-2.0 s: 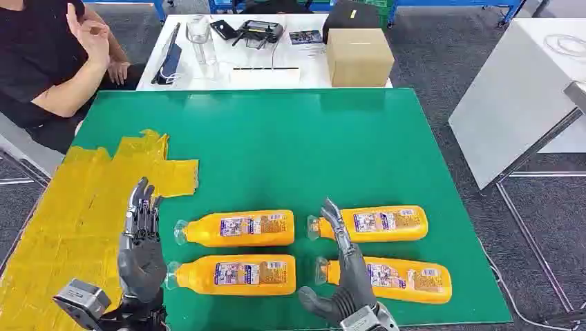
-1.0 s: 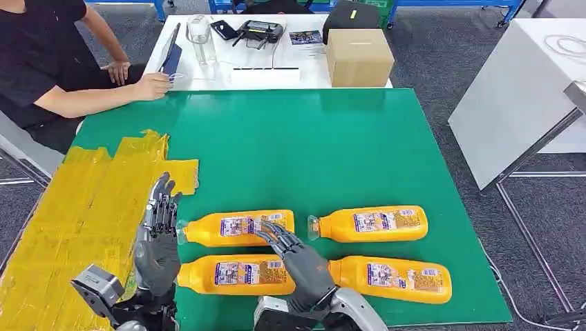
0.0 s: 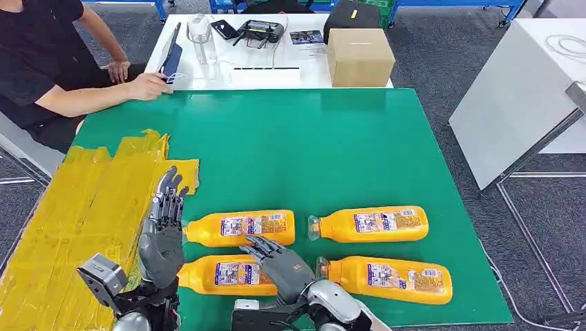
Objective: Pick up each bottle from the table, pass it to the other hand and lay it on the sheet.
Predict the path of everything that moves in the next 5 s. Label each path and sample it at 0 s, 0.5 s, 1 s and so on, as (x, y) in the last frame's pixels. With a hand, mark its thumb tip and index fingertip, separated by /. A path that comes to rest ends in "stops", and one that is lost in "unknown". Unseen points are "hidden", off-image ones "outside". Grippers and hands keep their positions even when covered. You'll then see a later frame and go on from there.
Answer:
orange juice bottle: (233, 275) (233, 275) (231, 273) (228, 271) (226, 268) (232, 261) (238, 254) (245, 246) (263, 233) (279, 219) (254, 217)
left robot hand: (146, 237)/(173, 166) (146, 237)/(176, 167) (131, 229)/(159, 163) (115, 221)/(143, 159) (98, 217)/(124, 159) (74, 230)/(95, 177) (51, 242)/(66, 196) (33, 251)/(45, 209) (65, 239)/(83, 199) (140, 241)/(155, 190) (198, 266)/(196, 196)
right robot hand: (254, 301)/(240, 248) (254, 298)/(242, 254) (250, 295)/(237, 253) (246, 292)/(233, 252) (245, 290)/(231, 250) (251, 293)/(243, 249) (257, 297)/(254, 248) (263, 299)/(266, 245) (270, 289)/(284, 234) (277, 276)/(297, 219) (261, 275)/(276, 213)
human hand on the left: (165, 74)/(173, 90) (163, 73)/(171, 89) (162, 79)/(170, 93) (160, 84)/(169, 98) (159, 88)/(168, 101) (160, 87)/(168, 99) stops
human hand on the right: (102, 68)/(114, 82) (102, 68)/(114, 82) (100, 72)/(112, 86) (98, 76)/(110, 89) (97, 79)/(108, 92) (97, 77)/(108, 90) (97, 75)/(109, 88) stops

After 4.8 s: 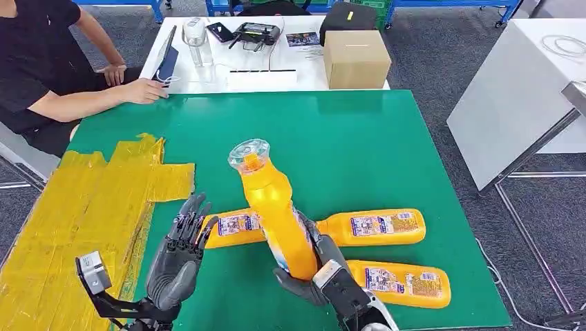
orange juice bottle: (277, 215) (220, 221) (184, 228) (172, 233) (172, 236) (173, 237) (174, 239) (174, 242) (135, 241) (87, 213) (105, 219)
left robot hand: (192, 264)/(195, 195) (206, 268)/(197, 197) (208, 267)/(195, 196) (204, 263)/(191, 195) (202, 261)/(189, 198) (201, 261)/(188, 203) (199, 260)/(187, 209) (200, 263)/(185, 213) (168, 260)/(108, 234) (114, 227)/(93, 183) (125, 234)/(127, 189)
right robot hand: (276, 272)/(295, 212) (240, 279)/(248, 215) (213, 288)/(217, 222) (201, 293)/(206, 227) (202, 294)/(207, 230) (202, 296)/(209, 232) (203, 299)/(210, 235) (212, 299)/(222, 230) (273, 272)/(282, 198) (313, 257)/(311, 187) (310, 252)/(303, 183)

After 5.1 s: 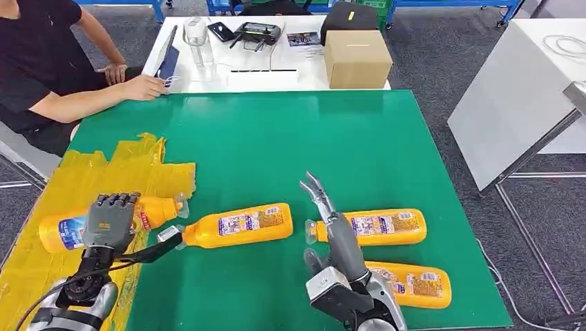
orange juice bottle: (112, 222) (114, 230) (116, 224) (119, 219) (122, 213) (122, 169) (122, 125) (122, 81) (154, 72) stops
orange juice bottle: (234, 226) (234, 226) (234, 226) (234, 226) (234, 226) (234, 226) (234, 226) (234, 226) (233, 226) (231, 238) (233, 231)
left robot hand: (131, 238)/(135, 194) (134, 243)/(137, 203) (130, 238)/(135, 197) (127, 232)/(132, 191) (124, 227)/(129, 185) (128, 207)/(131, 162) (133, 188)/(133, 140) (138, 168)/(135, 117) (139, 168)/(137, 117) (141, 169)/(139, 118) (124, 171)/(134, 123)
right robot hand: (308, 251)/(300, 182) (304, 252)/(295, 184) (293, 250)/(287, 183) (281, 247)/(280, 183) (270, 244)/(273, 182) (263, 243)/(264, 187) (256, 241)/(255, 192) (249, 240)/(246, 197) (248, 249)/(242, 208) (254, 256)/(242, 218) (254, 250)/(247, 213)
human hand on the left: (160, 80)/(168, 92) (160, 79)/(168, 91) (157, 76)/(165, 88) (153, 74)/(162, 84) (149, 71)/(158, 80) (145, 78)/(159, 90) (141, 85)/(159, 99) (137, 92)/(159, 109) (136, 68)/(146, 94) (80, 107)/(91, 116) (70, 114)/(83, 119)

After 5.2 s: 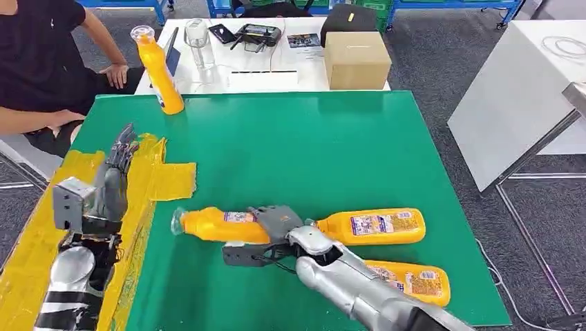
orange juice bottle: (234, 226) (236, 219) (237, 213) (234, 211) (212, 227) (194, 239) (179, 248) (173, 248) (169, 246) (165, 244) (150, 245)
left robot hand: (115, 172)/(131, 124) (138, 200)/(139, 147) (161, 227)/(147, 169) (181, 251)/(155, 188) (187, 259)/(166, 193) (188, 262)/(169, 195) (186, 262)/(166, 196) (185, 259)/(164, 201) (183, 254)/(163, 206) (181, 250)/(161, 211) (171, 254)/(163, 218)
right robot hand: (254, 246)/(249, 209) (253, 249)/(252, 206) (252, 251)/(255, 202) (249, 256)/(253, 202) (237, 268)/(234, 214) (226, 279)/(218, 225) (216, 289)/(204, 233) (216, 292)/(207, 230) (217, 294)/(215, 224) (219, 296)/(223, 218) (241, 283)/(237, 210)
human hand on the left: (71, 112)/(86, 117) (65, 72)/(80, 75) (58, 33)/(74, 33) (52, 2)/(68, 0) (46, 2)/(63, 2) (46, 2)/(63, 2) (50, 3)/(66, 2) stops

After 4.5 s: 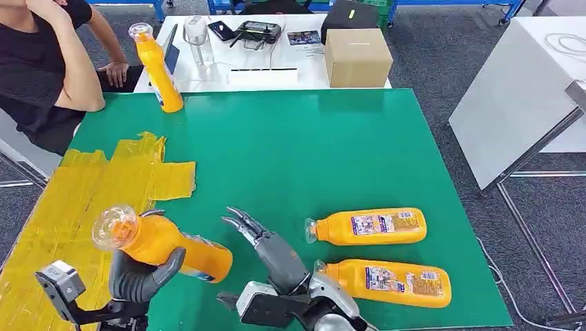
orange juice bottle: (165, 244) (150, 245) (134, 245) (129, 244) (133, 244) (138, 241) (140, 232) (142, 224) (124, 182) (101, 132) (99, 94)
left robot hand: (181, 250)/(161, 211) (171, 254)/(163, 218) (161, 259)/(165, 224) (158, 259)/(166, 224) (159, 259)/(168, 219) (157, 254)/(162, 208) (149, 240)/(144, 194) (142, 227)/(126, 180) (148, 240)/(121, 185) (157, 260)/(120, 195) (165, 272)/(121, 201)
right robot hand: (219, 296)/(223, 218) (241, 283)/(237, 210) (264, 270)/(252, 203) (272, 265)/(256, 200) (271, 264)/(255, 200) (270, 265)/(255, 200) (271, 270)/(258, 202) (273, 274)/(260, 204) (299, 290)/(301, 221) (332, 308)/(351, 241) (361, 322)/(390, 260)
human hand on the left: (50, 3)/(67, 2) (51, 3)/(67, 2) (51, 3)/(68, 2) (52, 3)/(69, 3) (54, 5)/(70, 4) (57, 9)/(72, 10) (64, 20)/(77, 26) (71, 32)/(82, 42) (80, 59)/(98, 72) (90, 91)/(116, 105) (104, 105)/(131, 118)

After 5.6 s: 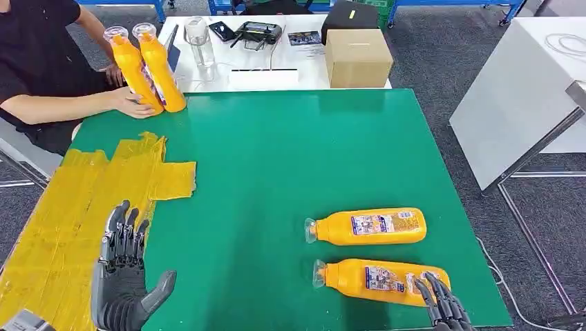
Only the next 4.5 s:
left robot hand: (172, 272)/(125, 201) (174, 272)/(129, 200) (176, 273)/(135, 198) (179, 273)/(139, 197) (183, 271)/(146, 195) (186, 269)/(150, 194) (188, 268)/(153, 192) (190, 267)/(156, 191) (192, 265)/(159, 189) (194, 260)/(164, 185)
right robot hand: (389, 330)/(416, 281) (400, 330)/(424, 274) (416, 330)/(442, 266) (426, 330)/(455, 270) (421, 326)/(448, 264) (411, 321)/(430, 259) (404, 317)/(418, 257) (401, 313)/(412, 254) (398, 310)/(407, 254) (401, 307)/(404, 259)
human hand on the left: (128, 90)/(146, 99) (38, 0)/(57, 0) (22, 2)/(36, 0) (27, 3)/(42, 0) stops

